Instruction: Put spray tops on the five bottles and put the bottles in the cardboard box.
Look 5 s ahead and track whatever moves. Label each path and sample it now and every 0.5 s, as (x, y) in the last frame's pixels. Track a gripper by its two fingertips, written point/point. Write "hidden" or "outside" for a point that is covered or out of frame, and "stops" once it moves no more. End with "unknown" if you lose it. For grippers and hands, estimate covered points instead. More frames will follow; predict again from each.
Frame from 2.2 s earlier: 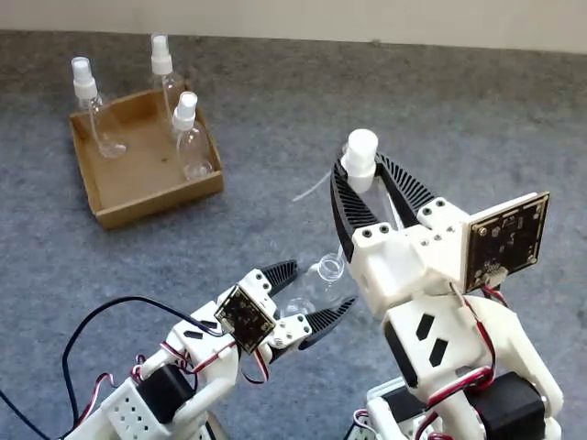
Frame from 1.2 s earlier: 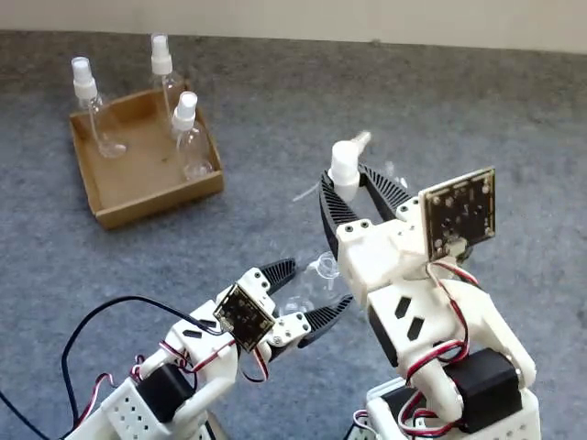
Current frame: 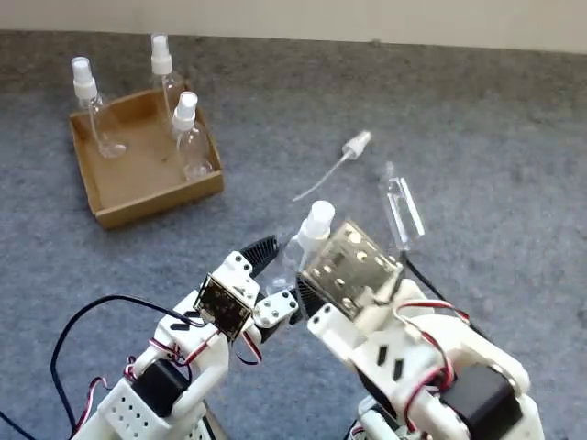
white spray top with tube: (309, 237) (292, 219) (270, 203) (265, 200) (256, 192) (253, 190) (258, 196) (264, 203) (270, 211) (258, 225) (210, 199)
clear plastic bottle: (292, 267) (282, 249) (262, 233) (258, 230) (261, 229) (261, 228) (269, 233) (278, 239) (288, 246) (291, 249) (241, 220)
left gripper: (277, 239)/(336, 268) (259, 223)/(327, 242) (238, 211)/(307, 223) (233, 209)/(303, 218) (231, 212)/(303, 214) (231, 213)/(303, 214) (238, 216)/(311, 219) (248, 221)/(321, 226) (257, 225)/(331, 233) (255, 229)/(332, 236) (205, 203)/(277, 199)
right gripper: (297, 278)/(347, 252) (307, 296)/(338, 260) (297, 294)/(306, 282) (302, 275)/(306, 270) (295, 279)/(299, 275) (297, 273)/(302, 269) (298, 270)/(302, 268) (297, 270)/(301, 268) (296, 270)/(301, 268) (310, 263)/(315, 260) (310, 266)/(315, 263)

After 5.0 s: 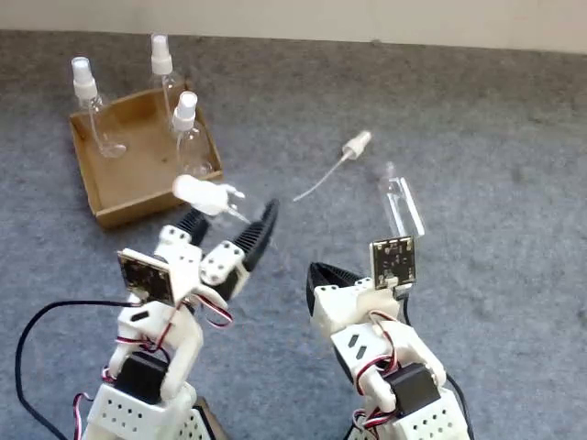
white spray top with tube: (210, 199) (168, 169) (133, 127) (126, 113) (127, 106) (130, 105) (131, 106) (130, 108) (131, 110) (129, 113) (118, 110)
clear plastic bottle: (241, 220) (187, 192) (151, 155) (143, 143) (141, 136) (142, 135) (142, 136) (141, 138) stops
clear bottle with white spray top: (191, 139) (191, 139) (191, 139) (191, 139) (191, 139) (191, 139) (191, 139) (192, 140) (194, 141) (179, 137) (168, 130)
left gripper: (205, 203)/(277, 199) (149, 172)/(220, 170) (116, 143)/(176, 141) (111, 132)/(166, 129) (112, 125)/(164, 120) (114, 122)/(165, 117) (113, 124)/(165, 118) (109, 131)/(166, 128) (105, 143)/(176, 148) (92, 151)/(162, 155) (83, 163)/(157, 169)
right gripper: (310, 266)/(315, 263) (305, 239)/(310, 236) (305, 238)/(310, 236) (305, 239)/(310, 236) (305, 239)/(310, 236) (305, 239)/(310, 236) (305, 239)/(310, 236) (305, 239)/(310, 236) (305, 239)/(310, 236) (305, 239)/(310, 236) (383, 217)/(389, 214)

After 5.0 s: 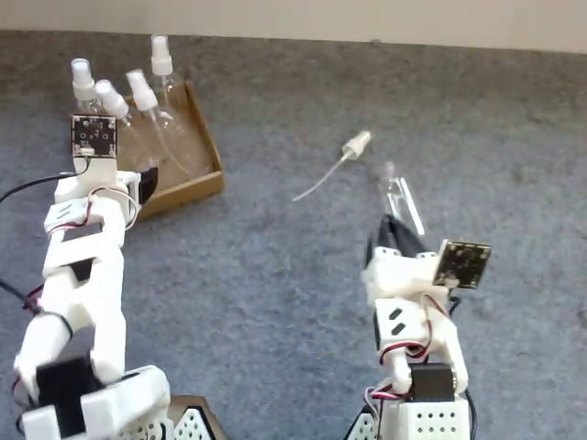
white spray top with tube: (118, 110) (62, 190) (52, 254) hidden hidden hidden (52, 254) stops
clear plastic bottle: (138, 140) (116, 170) (124, 181) (124, 181) hidden hidden (124, 181) stops
clear plastic bottle: (401, 209) (401, 209) (401, 209) (401, 209) (401, 209) (401, 209) (401, 209) (399, 209) (396, 208) (385, 198) (360, 171)
clear bottle with white spray top: (169, 87) (175, 74) stops
left gripper: (83, 163)/(157, 169) (81, 171)/(156, 176) (128, 201)/(211, 212) (88, 183)/(174, 186) (94, 175)/(182, 177) (130, 174)/(221, 181) (215, 179)/(297, 193) (280, 183)/(352, 197) (337, 187)/(399, 199) (362, 178)/(417, 191) (341, 150)/(391, 170)
right gripper: (383, 217)/(389, 214) (426, 231)/(431, 230) (459, 271)/(465, 270) (450, 284)/(457, 283) (440, 297)/(447, 296) (430, 310)/(436, 310) (438, 328)/(443, 329) (452, 347)/(457, 350) (468, 366)/(472, 370) (476, 362)/(481, 365) (475, 322)/(481, 323)

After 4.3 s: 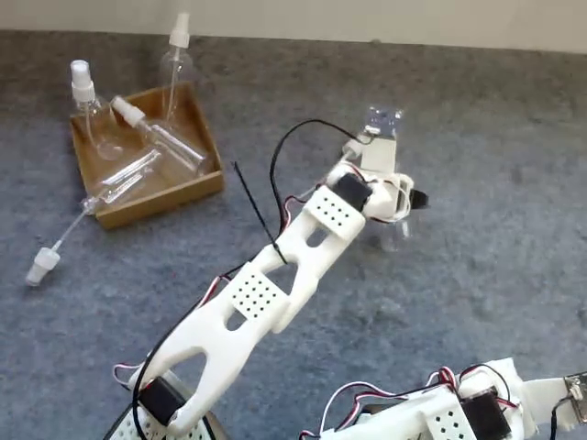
white spray top with tube: (342, 159) (342, 159) (342, 159) (342, 159) (342, 159) (342, 159) (342, 159) (342, 159) (344, 159) (357, 163) (371, 164)
clear plastic bottle: (394, 208) (370, 182) (345, 155) (307, 162) (260, 189) (224, 219) (228, 248) hidden hidden hidden hidden
left gripper: (371, 190)/(427, 200) (349, 161)/(401, 178) (328, 132)/(375, 157) (292, 138)/(338, 166) (246, 167)/(293, 194) (211, 197)/(258, 224) (220, 227)/(263, 249) (225, 229)/(265, 252) (222, 234)/(262, 258) stops
right gripper: (477, 378)/(481, 382) (475, 338)/(481, 340) (474, 298)/(481, 298) (459, 275)/(467, 275) (435, 264)/(443, 263) (407, 245)/(420, 245) (366, 194)/(400, 195) (342, 141)/(382, 147) (342, 136)/(375, 147) (353, 138)/(375, 144) (361, 135)/(384, 137)

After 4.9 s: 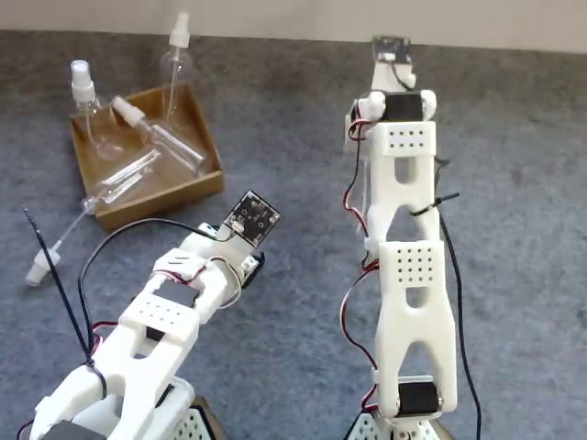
white spray top with tube: (367, 162) (388, 171) (408, 180) (411, 214) (400, 256) (397, 252) (391, 260) (389, 260) (388, 257) (388, 254) (392, 238)
clear plastic bottle: hidden hidden (230, 285) (231, 287) (234, 289) (247, 280) (248, 289) (250, 285) (254, 277) (257, 268) (269, 269)
left gripper: (222, 234)/(262, 258) (219, 248)/(257, 275) (217, 263)/(252, 292) (218, 271)/(251, 304) (221, 274)/(253, 310) (234, 264)/(263, 299) (237, 273)/(264, 312) (238, 269)/(264, 309) (240, 261)/(266, 300) (242, 253)/(267, 291) (250, 252)/(282, 289)
right gripper: (358, 133)/(380, 135) (375, 143)/(403, 144) (391, 154)/(427, 152) (394, 189)/(431, 186) (386, 233)/(420, 229) (383, 228)/(416, 224) (375, 237)/(406, 234) (373, 238)/(404, 235) (373, 235)/(404, 232) (373, 232)/(404, 229) (379, 215)/(410, 214)

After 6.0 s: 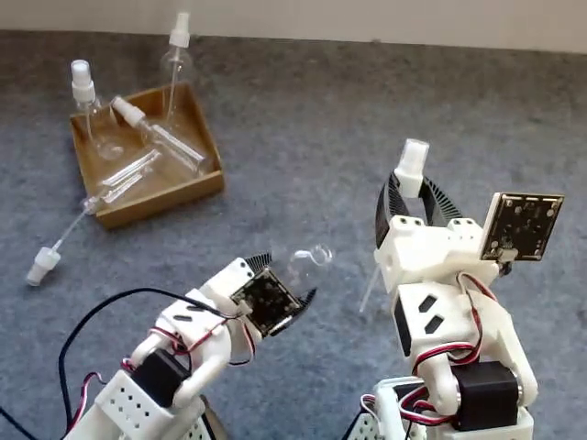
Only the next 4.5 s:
white spray top with tube: (401, 197) (406, 178) (409, 163) (402, 162) (395, 161) (381, 181) (365, 206) (332, 210) (288, 200) (252, 192)
clear plastic bottle: (298, 274) (307, 285) (314, 293) (314, 293) (314, 293) (311, 289) (308, 284) (289, 269) (260, 247) (238, 229)
left gripper: (271, 256)/(316, 289) (284, 265)/(333, 299) (295, 272)/(347, 307) (295, 272)/(347, 307) (295, 272)/(347, 307) (292, 270)/(345, 302) (289, 267)/(344, 297) (271, 255)/(328, 278) (246, 237)/(303, 252) (225, 222)/(283, 231)
right gripper: (393, 174)/(425, 180) (400, 154)/(432, 161) (405, 138)/(437, 145) (397, 138)/(430, 144) (389, 138)/(423, 142) (373, 162)/(408, 163) (356, 192)/(391, 189) (339, 221)/(367, 216) (321, 251)/(338, 245) (307, 274)/(315, 269)

